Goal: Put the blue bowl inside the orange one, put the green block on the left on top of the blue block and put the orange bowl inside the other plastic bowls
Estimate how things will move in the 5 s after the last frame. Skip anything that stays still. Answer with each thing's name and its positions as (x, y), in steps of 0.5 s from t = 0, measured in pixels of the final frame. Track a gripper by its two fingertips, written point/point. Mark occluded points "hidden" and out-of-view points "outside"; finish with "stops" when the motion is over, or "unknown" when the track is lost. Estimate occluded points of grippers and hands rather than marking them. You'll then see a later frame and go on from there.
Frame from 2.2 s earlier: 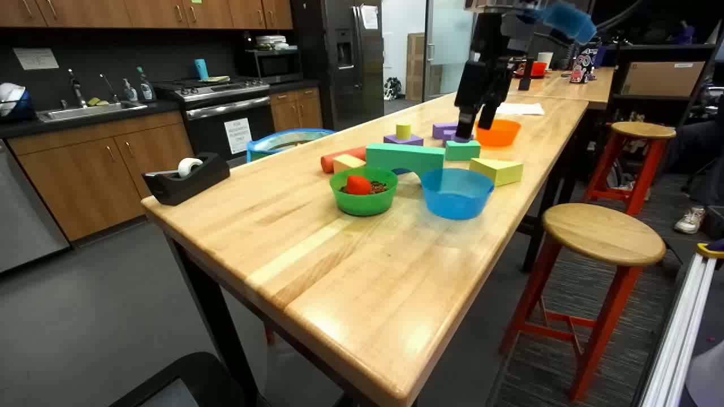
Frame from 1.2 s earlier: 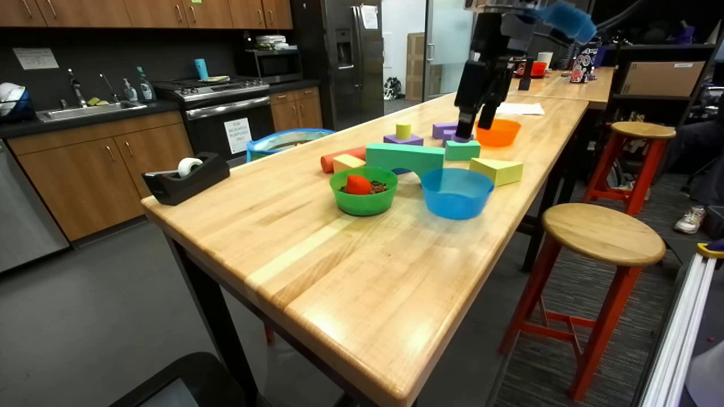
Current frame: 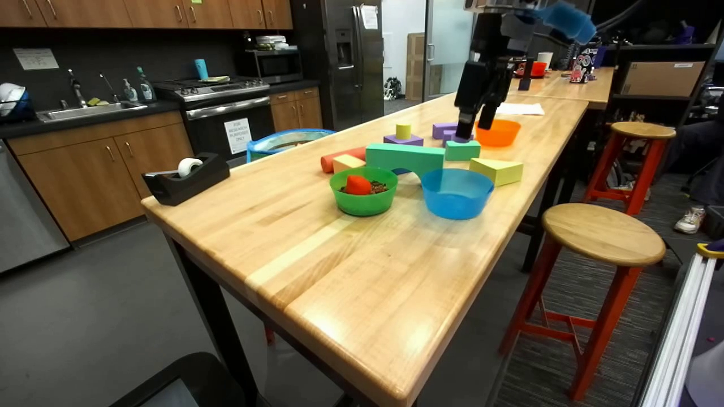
blue plastic bowl: (457, 193) (457, 193) (457, 193) (457, 193) (457, 193) (457, 193) (457, 193) (457, 193) (459, 194) (465, 179) (477, 120)
gripper: (482, 131)/(463, 140) (482, 134)/(464, 144) (467, 137)/(448, 150) (456, 136)/(438, 151) (471, 148)/(453, 164) (492, 162)/(475, 178) (490, 172)/(473, 185) (484, 187)/(469, 198) (475, 197)/(470, 201) (471, 187)/(471, 187) (486, 128)/(485, 128)

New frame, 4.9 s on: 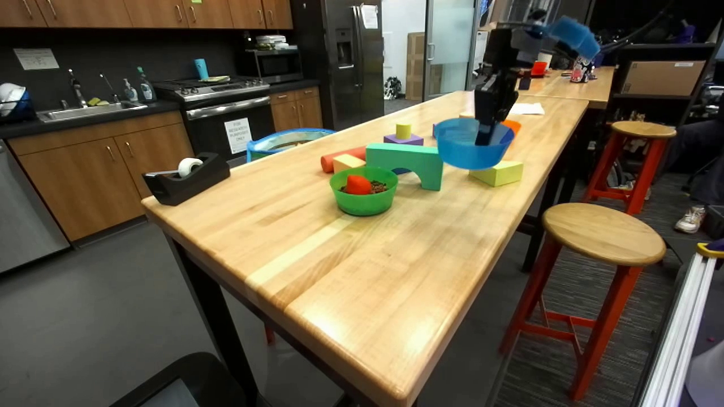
blue plastic bowl: (473, 144) (491, 65) (520, 37) (554, 37) (553, 43) (535, 57) (528, 81) (513, 97) (510, 100) (507, 104) (500, 113)
gripper: (482, 149)/(481, 149) (497, 78)/(496, 77) (524, 55)/(523, 54) (561, 44)/(560, 44) (558, 50)/(558, 50) (538, 64)/(538, 63) (531, 87)/(531, 87) (514, 104)/(514, 104) (511, 103)/(510, 103) (508, 106)/(508, 106) (504, 111)/(503, 111)

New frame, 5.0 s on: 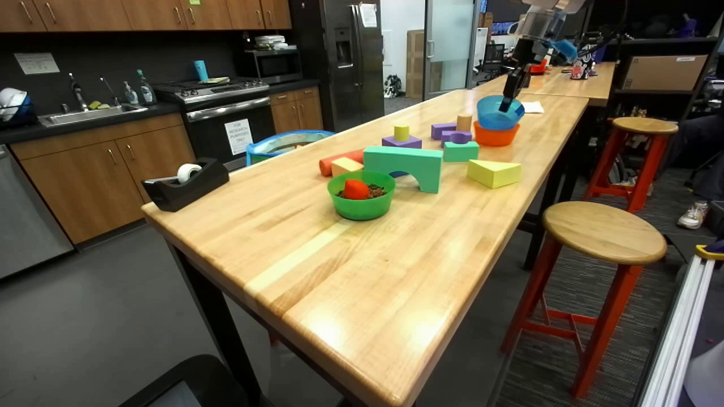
blue plastic bowl: (500, 113) (496, 128) stops
gripper: (504, 111)/(503, 111) (506, 109)/(501, 111) (511, 106)/(507, 108) (529, 110)/(534, 115) (536, 114)/(546, 126) (537, 124)/(553, 138) (544, 129)/(563, 142) (543, 143)/(567, 155) (523, 158)/(549, 173) (490, 164)/(512, 183) (445, 162)/(461, 185)

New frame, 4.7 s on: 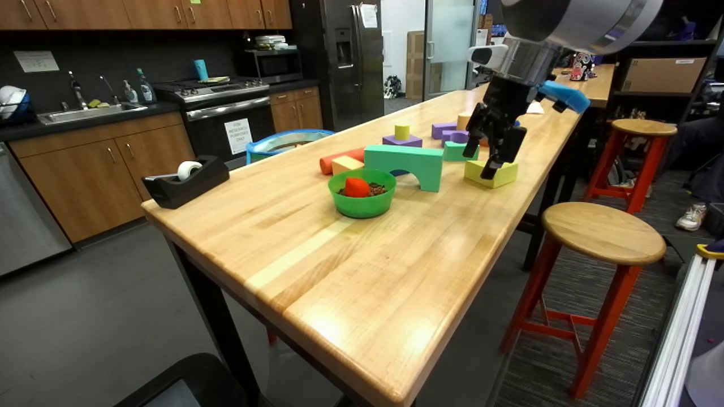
green plastic bowl: (362, 194) (362, 193) (359, 193) (354, 195) (349, 197) stops
red toy strawberry: (356, 188) (356, 187) (353, 188) (348, 190) (343, 192) stops
large green arch block: (404, 166) (403, 166) (391, 170) (383, 173) (373, 162) (372, 151) (380, 142) (386, 139) stops
red cylinder block: (347, 159) (347, 158) (346, 157) (346, 156) (343, 154) (341, 153) (340, 153) (336, 150) stops
small light orange arch block: (348, 168) (348, 167) (343, 166) (340, 166) (335, 165) stops
gripper: (467, 158)/(484, 179) (430, 171)/(444, 196) (409, 179)/(422, 209) (402, 180)/(408, 209) (398, 174)/(397, 189) (400, 148)/(398, 160) (406, 119)/(401, 128) (411, 109)/(400, 124) (427, 145)/(424, 164) (433, 164)/(440, 187) (444, 189)/(468, 212)

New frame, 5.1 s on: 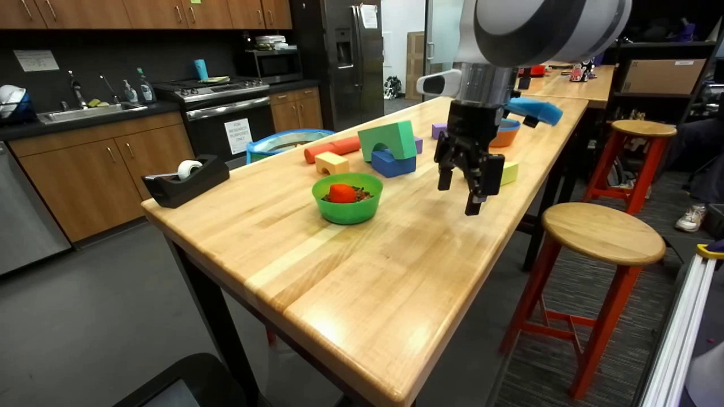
gripper: (443, 191)/(469, 214) (434, 193)/(468, 216) (432, 191)/(469, 213) (415, 192)/(457, 214) (393, 197)/(441, 220) (375, 185)/(422, 210) (360, 176)/(404, 200) (354, 199)/(395, 220) (359, 207)/(384, 220) (364, 209)/(369, 212) (364, 209)/(369, 212)

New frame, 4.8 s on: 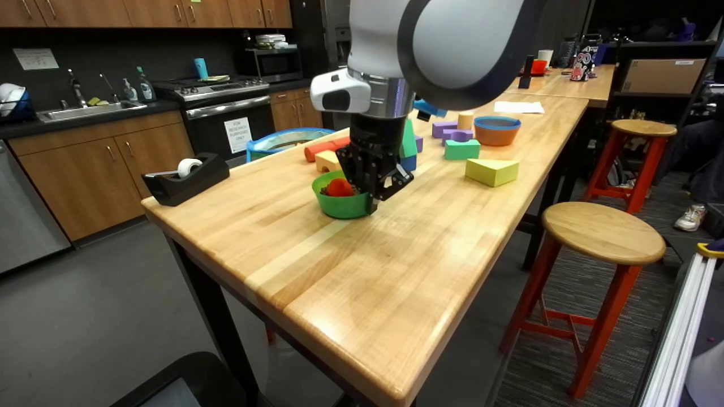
green plastic bowl: (345, 194) (347, 184) (349, 173) (367, 151) (398, 126) (433, 105) (477, 71) (504, 43) (509, 44) (506, 57) (508, 72)
red toy strawberry: (339, 189) (341, 177) (343, 166) (361, 144) (394, 117) (429, 97) (472, 63) (499, 36) (505, 37) (502, 51) (505, 66)
gripper: (364, 209)/(369, 212) (364, 208)/(369, 211) (365, 194)/(371, 198) (386, 165)/(391, 169) (417, 143)/(422, 147) (448, 121)/(453, 125) (492, 86)/(496, 89) (528, 44)/(533, 47) (515, 58)/(520, 59) (511, 66)/(516, 67) (524, 79)/(529, 80)

